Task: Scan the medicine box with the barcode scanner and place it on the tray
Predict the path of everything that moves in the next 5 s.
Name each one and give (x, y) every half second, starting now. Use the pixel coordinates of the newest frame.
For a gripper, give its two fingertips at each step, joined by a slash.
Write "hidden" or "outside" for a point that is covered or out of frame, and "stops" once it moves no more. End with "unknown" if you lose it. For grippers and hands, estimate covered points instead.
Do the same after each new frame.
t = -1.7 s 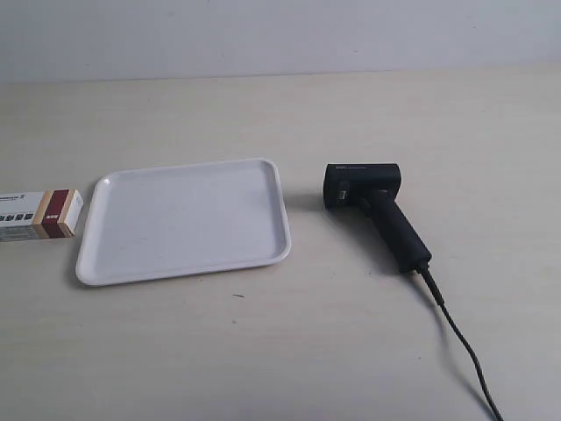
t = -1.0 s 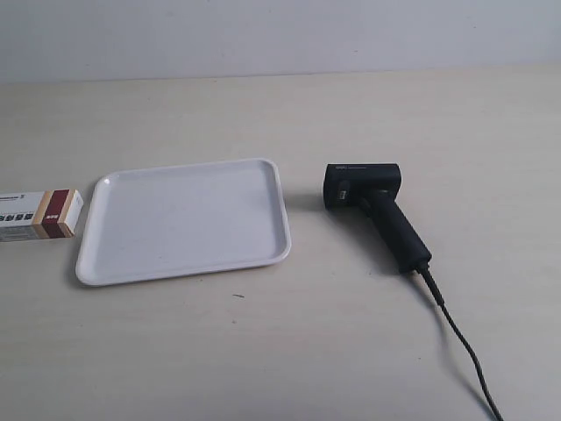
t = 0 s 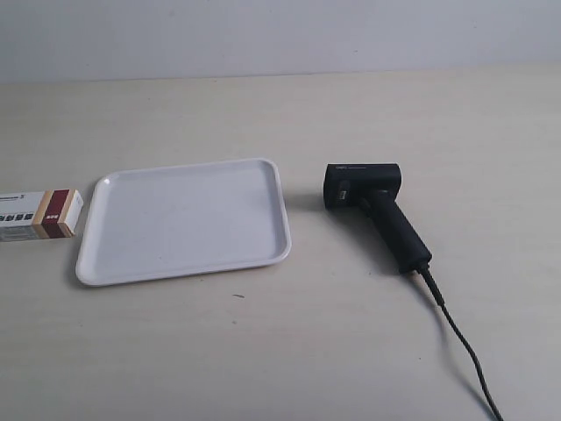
white and red medicine box: (33, 216) (33, 216) (33, 216) (33, 215) (34, 207) (42, 163) (128, 148) (157, 159) (158, 170) (155, 179) (155, 178)
robot's left gripper: outside outside outside/(12, 214) (25, 164)/(31, 232) (47, 190)/(44, 228) (24, 132)/(49, 162) (123, 124)/(168, 125) (143, 138)/(189, 138) (141, 171)/(187, 167) (138, 167)/(183, 163) (139, 166)/(183, 162)
robot's right gripper: outside outside outside outside outside outside outside (454, 209)/(462, 211) (402, 176)/(443, 169) (375, 208)/(414, 197) (360, 213)/(408, 195)

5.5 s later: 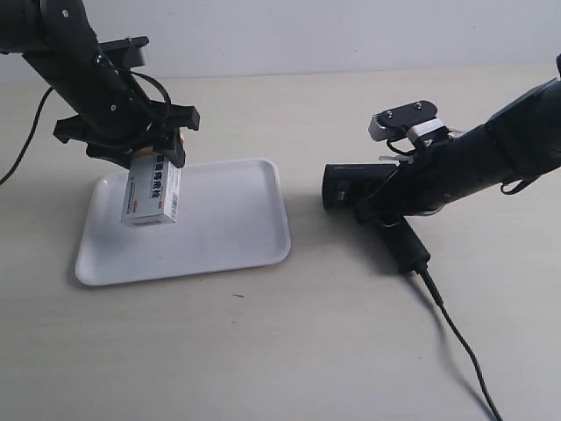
white and red medicine box: (155, 178) (157, 175) (158, 175) (156, 177) (154, 183) (164, 191) (173, 192) (180, 194) (184, 207) (186, 215) (186, 215)
black barcode scanner: (378, 210) (377, 198) (370, 191) (367, 193) (381, 179) (390, 191) (392, 199) stops
robot's left gripper: (139, 166)/(183, 162) (140, 164)/(185, 160) (142, 163)/(186, 157) (140, 166)/(184, 161) (140, 165)/(183, 165) (168, 169)/(201, 183) (195, 173)/(210, 205) (194, 170)/(206, 205) (198, 188)/(210, 221) (187, 129)/(198, 142) (4, 104)/(7, 105)
robot's right gripper: (355, 217)/(392, 204) (360, 200)/(395, 186) (339, 203)/(373, 183) (347, 201)/(382, 180) (347, 192)/(385, 175) (371, 204)/(402, 201) (369, 203)/(406, 198) (357, 187)/(418, 180) (364, 112)/(432, 104) (477, 55)/(492, 53) outside

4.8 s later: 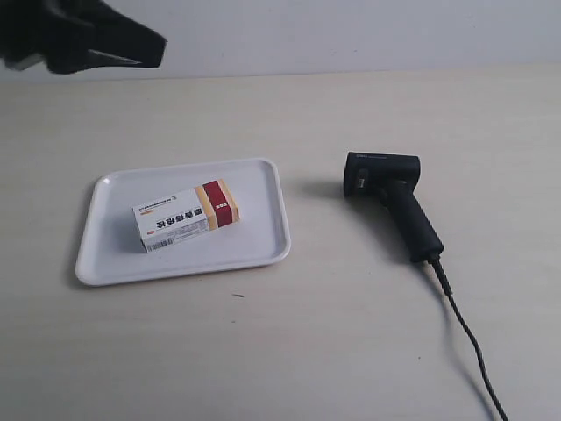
robot's left gripper: (155, 51)/(156, 51) outside outside outside outside outside stops

